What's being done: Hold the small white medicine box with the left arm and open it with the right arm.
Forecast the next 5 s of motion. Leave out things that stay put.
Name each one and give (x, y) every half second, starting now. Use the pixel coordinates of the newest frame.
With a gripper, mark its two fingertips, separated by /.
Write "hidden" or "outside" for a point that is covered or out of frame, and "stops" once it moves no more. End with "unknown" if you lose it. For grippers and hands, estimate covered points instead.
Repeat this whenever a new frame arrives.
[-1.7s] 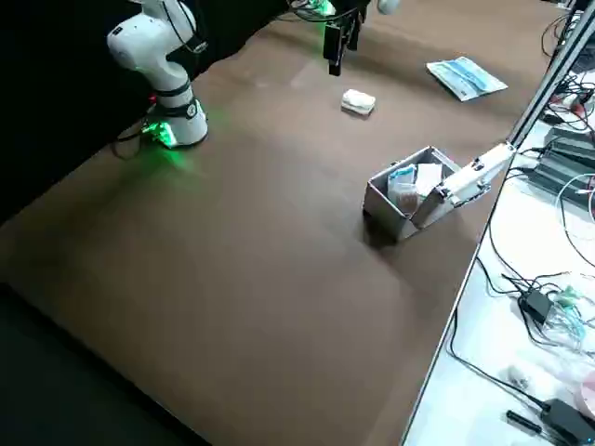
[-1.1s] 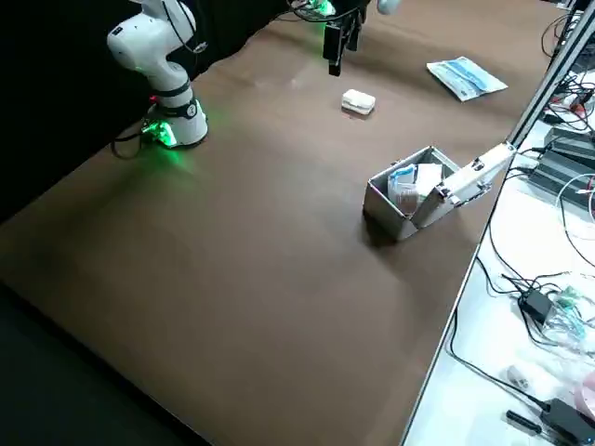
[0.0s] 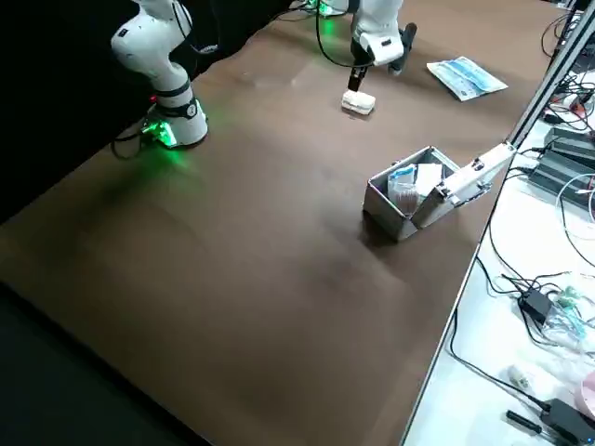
left gripper: (351, 89)/(355, 91) (350, 94)/(354, 96) (349, 99)/(353, 101) (348, 104)/(352, 106) stops
right gripper: outside outside outside (440, 13)/(459, 31) (418, 35)/(436, 53) (398, 55)/(415, 73) (385, 68)/(402, 85) (371, 81)/(389, 98) (361, 91)/(378, 107) (357, 93)/(374, 109) (356, 94)/(371, 109)

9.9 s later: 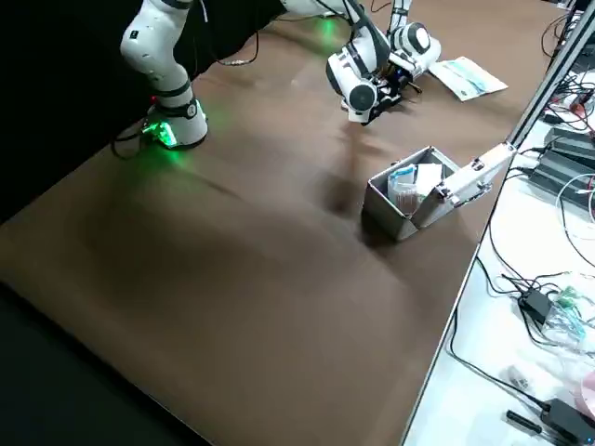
left gripper: (354, 101)/(359, 103) (355, 99)/(359, 101) (355, 98)/(360, 99) (356, 96)/(360, 98) (356, 94)/(361, 96) (357, 92)/(361, 94) (357, 91)/(362, 93) (358, 89)/(363, 91) stops
right gripper: (358, 96)/(368, 107) (357, 94)/(371, 108) (356, 93)/(373, 110) (363, 87)/(380, 104) (371, 82)/(388, 98) (386, 71)/(403, 88) (401, 60)/(418, 78) (416, 49)/(433, 67) (431, 28)/(448, 47) (445, 9)/(461, 29) outside

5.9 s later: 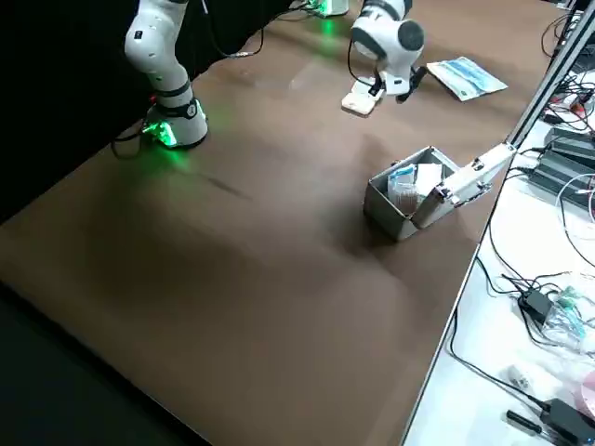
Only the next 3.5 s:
left gripper: (369, 92)/(374, 94) (371, 89)/(375, 91) (373, 86)/(377, 88) (369, 79)/(374, 81) (356, 64)/(361, 66) (343, 49)/(347, 51) (332, 40)/(337, 42) (322, 34)/(327, 36)

